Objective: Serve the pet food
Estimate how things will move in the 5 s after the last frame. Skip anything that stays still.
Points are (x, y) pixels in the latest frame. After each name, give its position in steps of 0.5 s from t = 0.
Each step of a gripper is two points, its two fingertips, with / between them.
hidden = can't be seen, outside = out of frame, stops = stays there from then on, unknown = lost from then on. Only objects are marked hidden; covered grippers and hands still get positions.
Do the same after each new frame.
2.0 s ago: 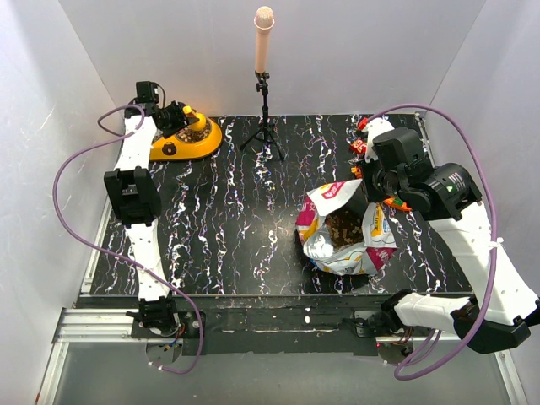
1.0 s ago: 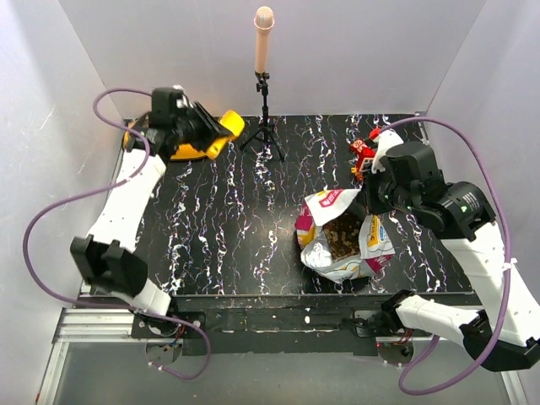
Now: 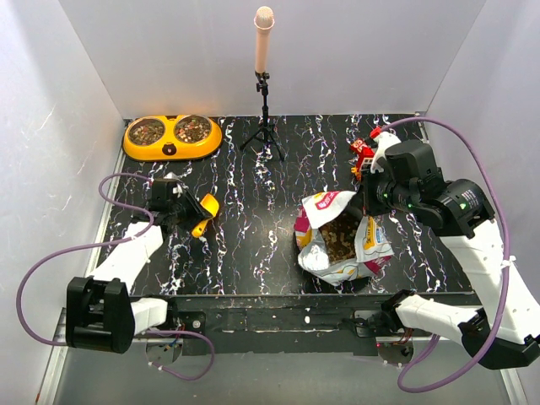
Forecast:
yellow plastic scoop: (206, 214) (201, 219) (197, 224) (189, 229) (182, 232) stops
printed pet food bag: (342, 238) (340, 238) (338, 238) (333, 236) (329, 234) (327, 232) (326, 231) (323, 230) (311, 228) (279, 222) (279, 220)
robot's left gripper: (205, 219)/(210, 215) (201, 228)/(205, 223) (203, 235)/(207, 230) (196, 244)/(207, 232) (188, 233)/(203, 210) (236, 205)/(257, 200) (291, 216)/(303, 220) (289, 209)/(302, 212) (276, 197)/(278, 198) (244, 188)/(246, 188) (241, 187)/(243, 186)
robot's right gripper: (353, 201)/(353, 201) (348, 202)/(348, 202) (345, 202)/(345, 202) (344, 202)/(344, 202) (339, 198)/(339, 198) (334, 194)/(334, 194) (333, 194)/(333, 194) (331, 192)/(331, 192) (320, 189)/(320, 189) (279, 199)/(292, 192) (308, 221)/(319, 213)

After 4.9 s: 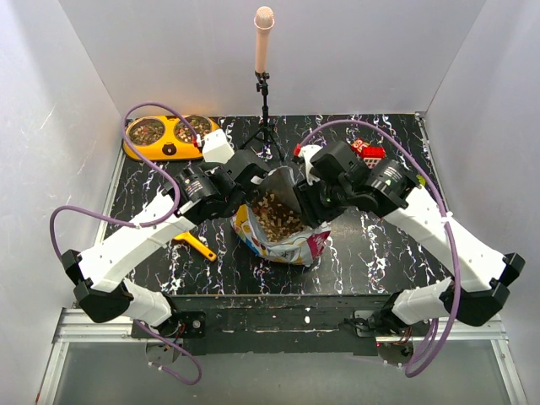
robot's left gripper: (242, 187)/(244, 187) (236, 183)/(238, 182) (235, 174)/(237, 174) (231, 164)/(233, 163) (204, 204)/(229, 181) (237, 200)/(246, 182) (240, 191)/(240, 189) (233, 184)/(234, 182) (229, 187)/(229, 185) (219, 185)/(220, 183) (205, 217)/(216, 186)
robot's right gripper: (304, 220)/(317, 212) (316, 216)/(320, 212) (309, 233)/(323, 211) (296, 223)/(302, 214) (307, 218)/(307, 218) (309, 220)/(309, 220) (316, 220)/(316, 220) (321, 234)/(329, 221) (313, 225)/(320, 212) (331, 218)/(331, 218) (329, 218)/(329, 218)

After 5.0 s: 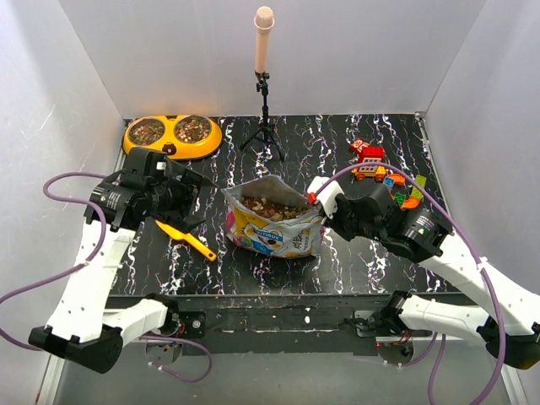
robot's left gripper: (205, 217)/(216, 186) (227, 208)/(232, 176) (238, 193)/(238, 191) (229, 184)/(230, 182) (227, 183)/(227, 181) (225, 187)/(226, 185) (225, 187)/(225, 185) (224, 188)/(224, 186) (222, 191)/(224, 186) (244, 209)/(252, 186) (248, 203)/(253, 188)
robot's right gripper: (329, 218)/(329, 218) (329, 219)/(329, 219) (331, 217)/(331, 217) (327, 221)/(327, 221) (270, 207)/(288, 180) (248, 210)/(260, 185) (256, 205)/(256, 205) (274, 213)/(277, 206) (278, 211)/(278, 211) (274, 212)/(274, 212) (273, 214)/(274, 212)

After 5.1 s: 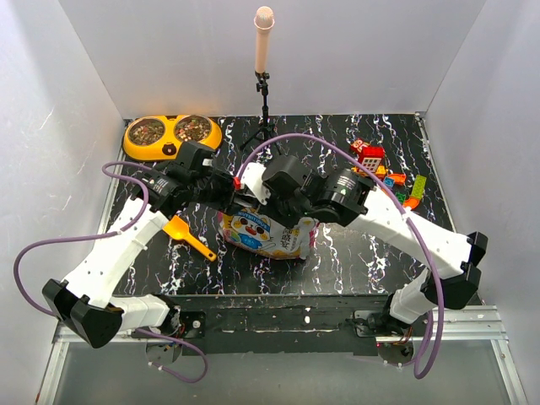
printed pet food bag: (267, 226) (267, 227) (267, 226) (271, 218) (278, 209) (266, 210) (253, 211) (249, 210) (248, 209) (246, 206) (246, 200)
robot's left gripper: (249, 202)/(253, 190) (249, 200)/(251, 196) (247, 198)/(248, 197) (255, 169)/(256, 167) (234, 142)/(251, 127) (211, 177)/(230, 171) (212, 201)/(228, 190) (214, 196)/(230, 198) (229, 205)/(237, 209) (222, 206)/(224, 207) (223, 210)/(225, 210)
robot's right gripper: (275, 216)/(278, 209) (291, 219)/(297, 206) (292, 214)/(292, 214) (281, 206)/(281, 206) (284, 183)/(284, 183) (244, 194)/(244, 194) (237, 199)/(237, 199) (238, 194)/(238, 194) (232, 192)/(232, 192) (222, 168)/(244, 176) (266, 145)/(279, 131)

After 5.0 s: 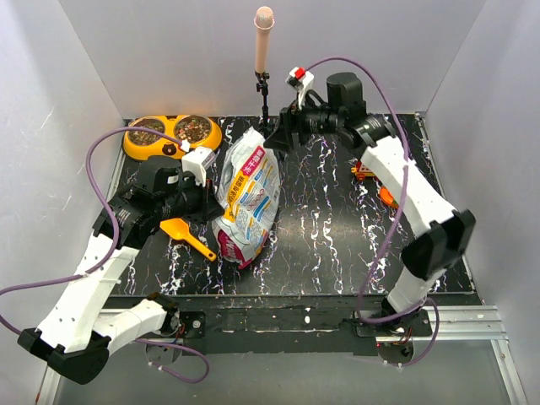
printed pet food bag: (246, 199) (246, 199) (252, 206) (261, 212) (280, 220) (281, 228) (280, 234) (283, 237) (285, 238) (281, 240) (278, 240)
robot's left gripper: (223, 210)/(225, 211) (221, 213)/(223, 213) (217, 216)/(219, 216) (212, 204)/(214, 204) (234, 202)/(236, 203) (231, 213)/(233, 214) (230, 219)/(231, 220) (234, 207)/(251, 226) (262, 216)/(272, 233) (267, 220)/(268, 221) (263, 219)/(266, 223)
robot's right gripper: (265, 143)/(277, 129) (255, 141)/(259, 130) (245, 149)/(246, 145) (292, 169)/(292, 169) (304, 200)/(318, 175) (274, 207)/(275, 179) (286, 209)/(286, 205) (290, 209)/(290, 209) (295, 214)/(295, 214) (292, 225)/(291, 204) (282, 207)/(282, 207)

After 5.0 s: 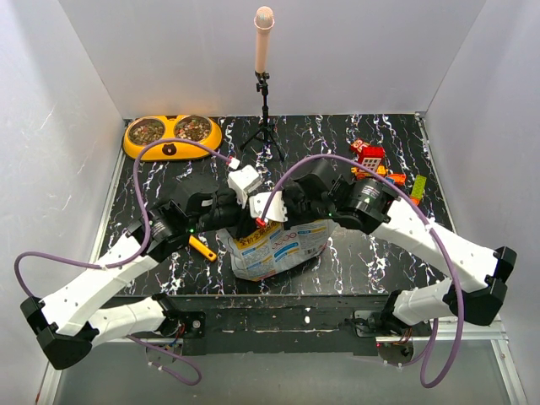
robot's left gripper: (263, 219)/(266, 223) (260, 221)/(261, 222) (260, 219)/(261, 221) (260, 220)/(261, 221) (241, 222)/(245, 226) (240, 225)/(242, 226) (240, 225)/(241, 226) (240, 225)/(241, 226) (240, 225)/(241, 226) (245, 222)/(252, 228) (262, 216)/(263, 217)
robot's right gripper: (282, 207)/(282, 207) (284, 212)/(283, 208) (294, 203)/(294, 203) (311, 193)/(311, 193) (316, 194)/(316, 194) (291, 216)/(293, 192) (256, 216)/(255, 210) (262, 212)/(262, 208) (270, 207)/(270, 204) (279, 205)/(279, 205) (287, 203)/(287, 202)

